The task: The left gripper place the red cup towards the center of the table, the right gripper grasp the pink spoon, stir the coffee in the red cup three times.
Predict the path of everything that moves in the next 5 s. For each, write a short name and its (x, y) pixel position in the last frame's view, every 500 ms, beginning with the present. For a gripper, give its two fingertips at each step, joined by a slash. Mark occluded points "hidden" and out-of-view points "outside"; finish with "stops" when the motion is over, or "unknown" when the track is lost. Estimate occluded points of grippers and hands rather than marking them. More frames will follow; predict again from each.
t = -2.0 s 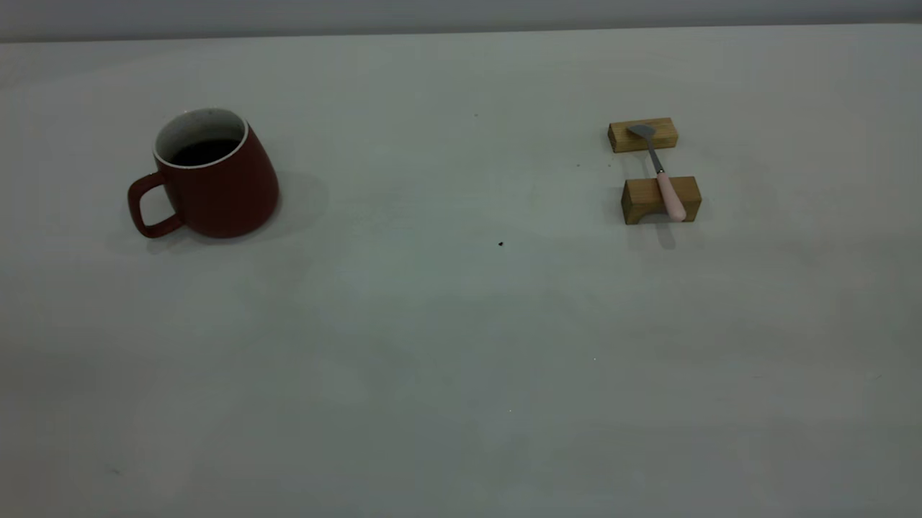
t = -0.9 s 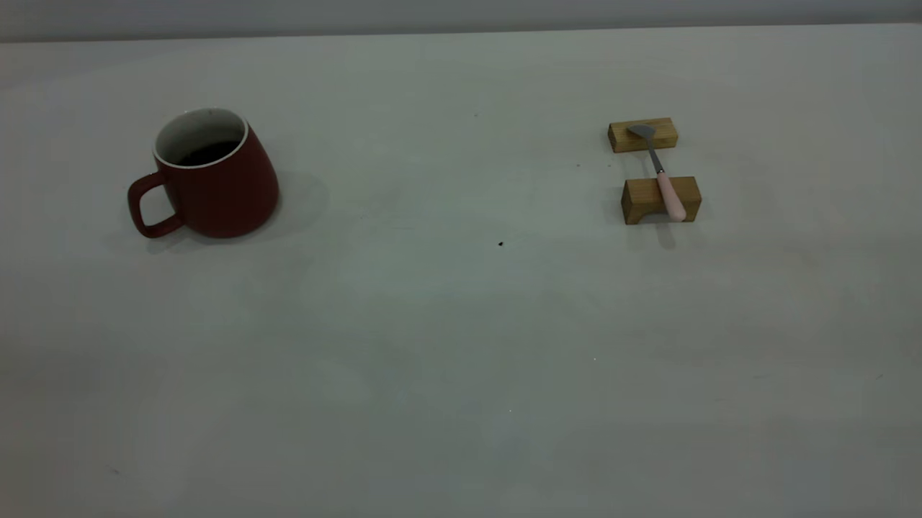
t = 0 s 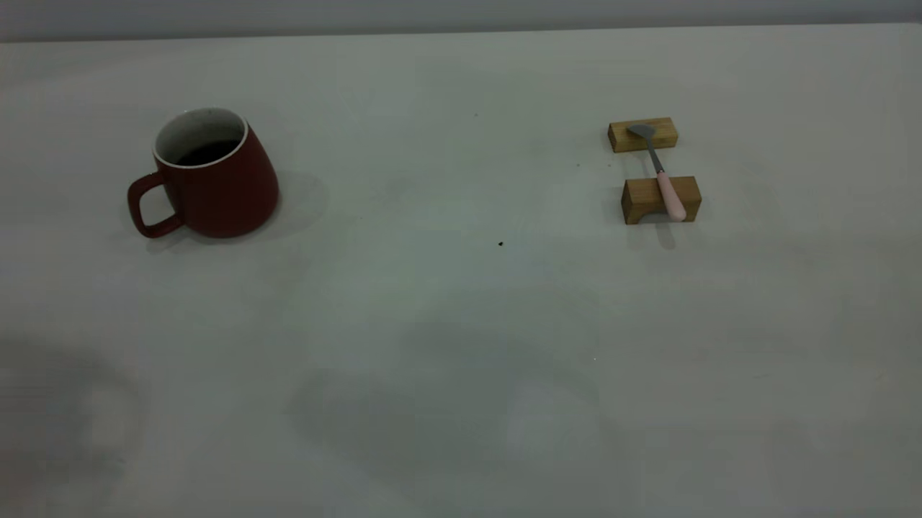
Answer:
red cup: (212, 176) (212, 176) (212, 176) (212, 176) (251, 176) (307, 178) (377, 184) (408, 186) stops
robot's left gripper: outside outside/(40, 118) (102, 137)/(145, 174) (134, 179)/(164, 212) (153, 186)/(163, 198) (247, 188)/(255, 203) (327, 194)/(334, 211) (353, 189)/(362, 212) (308, 79)/(343, 130) outside outside

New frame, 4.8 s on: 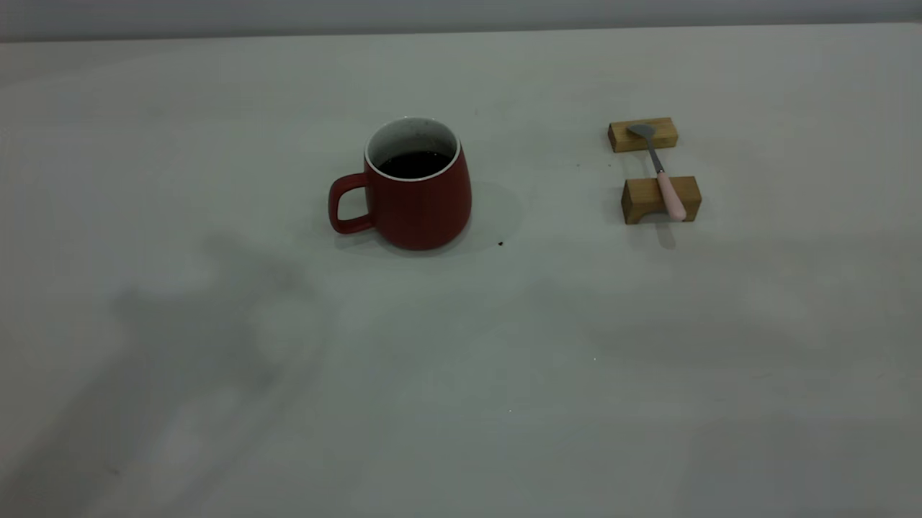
robot's right gripper: outside outside outside outside outside outside outside (792, 134)/(880, 118) (684, 188)/(755, 171) (656, 204)/(722, 189) (651, 226)/(713, 212)

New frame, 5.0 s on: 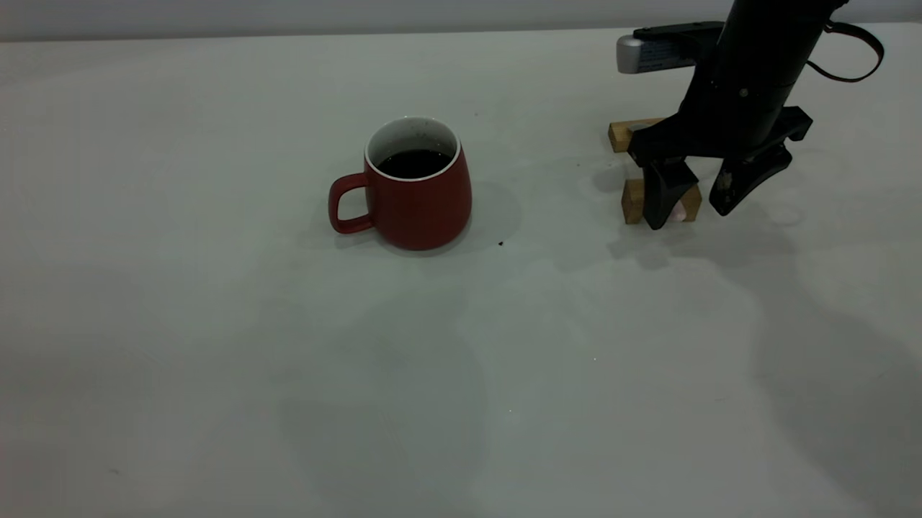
pink-handled spoon: (660, 173) (665, 142) (630, 101) (468, 25) (409, 69) (394, 121) (409, 134) (409, 139) (416, 137) (424, 146) (395, 155)
robot's right gripper: (651, 227)/(714, 212) (675, 223)/(691, 219) (637, 119)/(653, 122) outside outside/(331, 8) (338, 79)/(336, 93) (381, 77)/(380, 89) (390, 80)/(390, 93) (376, 74)/(377, 89) (387, 90)/(390, 109) outside/(410, 71)

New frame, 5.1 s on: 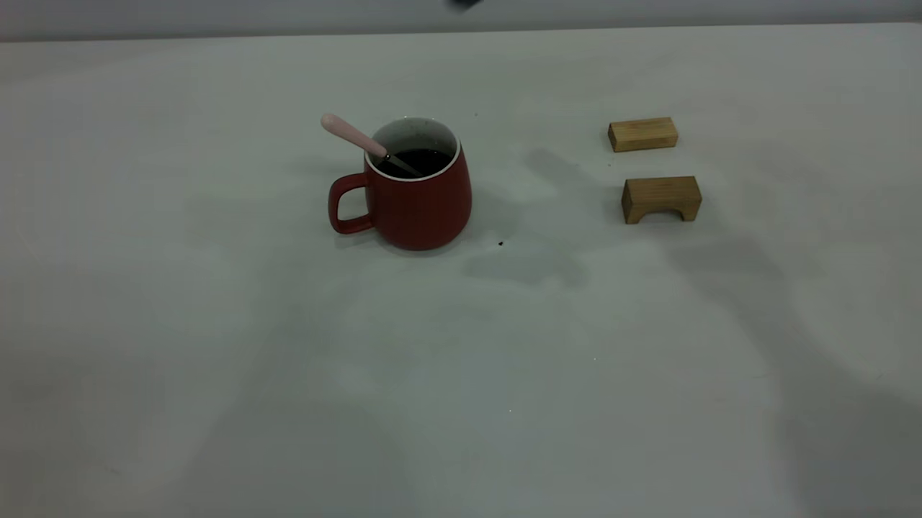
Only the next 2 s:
robot's right gripper: outside/(453, 20) outside outside outside outside

